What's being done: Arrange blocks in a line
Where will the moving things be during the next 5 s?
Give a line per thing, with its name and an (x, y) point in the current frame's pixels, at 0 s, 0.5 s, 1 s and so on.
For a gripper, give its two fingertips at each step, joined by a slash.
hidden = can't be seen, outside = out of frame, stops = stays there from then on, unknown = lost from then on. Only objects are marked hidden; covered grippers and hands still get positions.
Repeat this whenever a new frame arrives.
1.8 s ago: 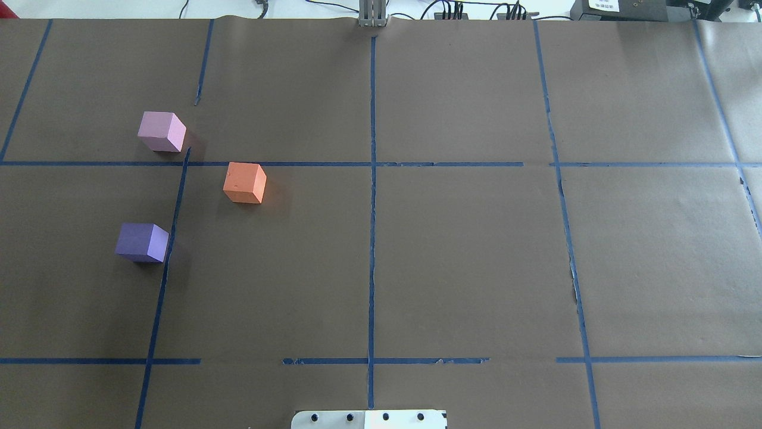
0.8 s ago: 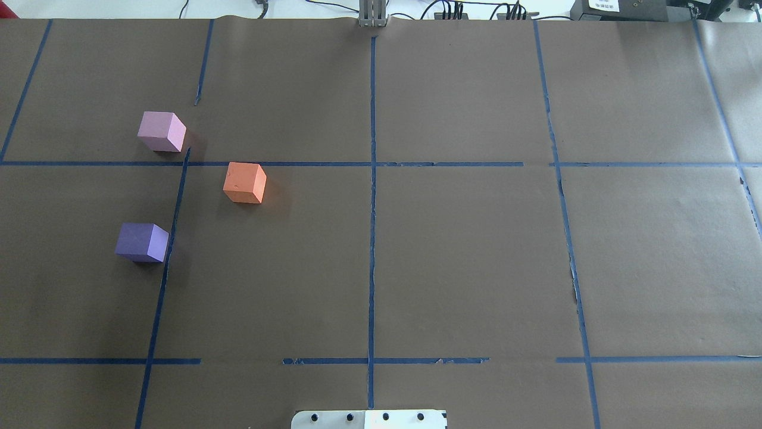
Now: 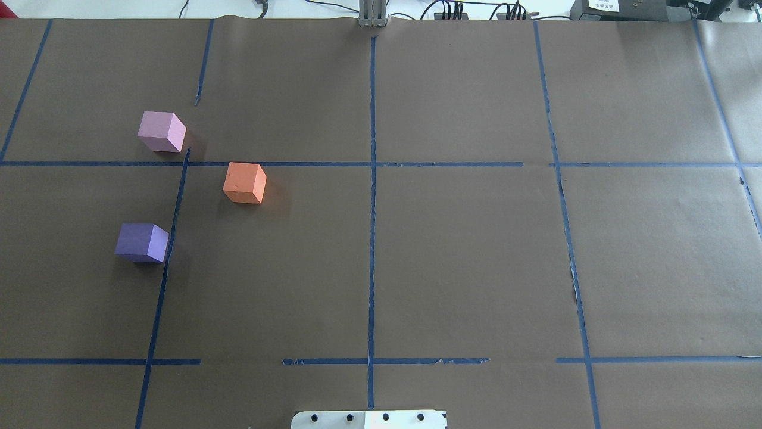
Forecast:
orange block: (244, 182) (244, 182) (244, 182) (244, 182) (244, 182) (244, 182) (243, 183) (243, 184) (237, 175) (200, 159) (170, 168)
robot's left gripper: outside (49, 82)/(91, 101) (192, 125)/(233, 137) (216, 161)/(256, 172) (217, 165)/(258, 175) (217, 167)/(258, 177) (221, 170)/(262, 180) (227, 178)/(265, 188) (232, 179)/(256, 185) (192, 158)/(216, 162) (146, 166)/(171, 170)

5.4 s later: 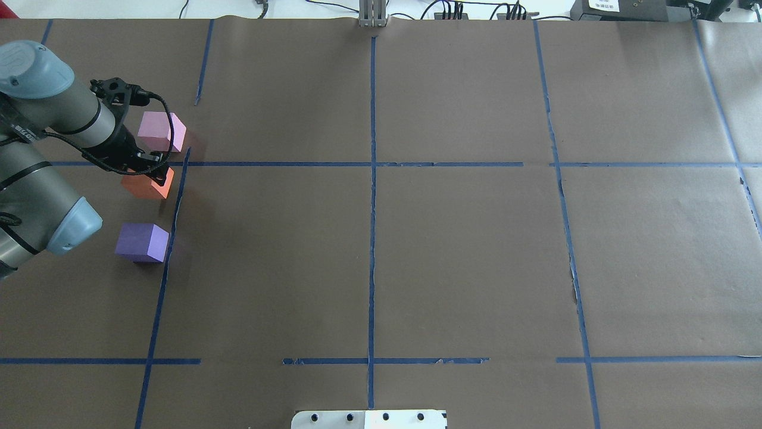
robot's left gripper: (139, 179)/(163, 183) (138, 188)/(162, 191) (141, 186)/(164, 190) (141, 188)/(165, 191) (141, 189)/(167, 193) (132, 185)/(172, 190) (105, 144)/(149, 146) (63, 110)/(110, 112) outside/(16, 91) outside outside

